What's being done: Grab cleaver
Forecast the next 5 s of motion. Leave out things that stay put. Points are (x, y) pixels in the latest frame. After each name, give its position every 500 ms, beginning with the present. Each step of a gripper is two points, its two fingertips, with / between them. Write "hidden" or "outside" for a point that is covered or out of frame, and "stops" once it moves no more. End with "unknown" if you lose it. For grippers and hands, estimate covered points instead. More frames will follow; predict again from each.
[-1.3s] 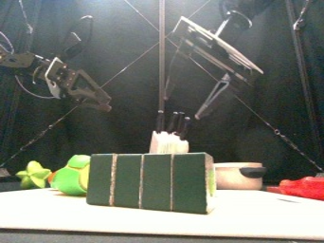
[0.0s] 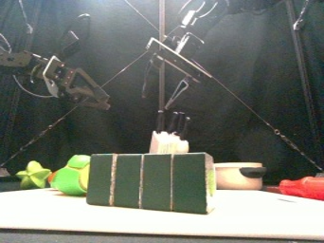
black-handled cleaver: (160, 141) (160, 141) (160, 141) (160, 141) (160, 141) (160, 140) (161, 138) (161, 133) (162, 127) (164, 117) (167, 105)
robot's right gripper: (142, 90)/(166, 103) (137, 91)/(162, 100) (140, 102)/(165, 107) (143, 109)/(165, 112) (147, 114)/(165, 116) (151, 115)/(163, 117) (151, 110)/(163, 112) (151, 108)/(163, 109) (151, 99)/(163, 100) (154, 88)/(166, 89) (157, 74)/(170, 75)

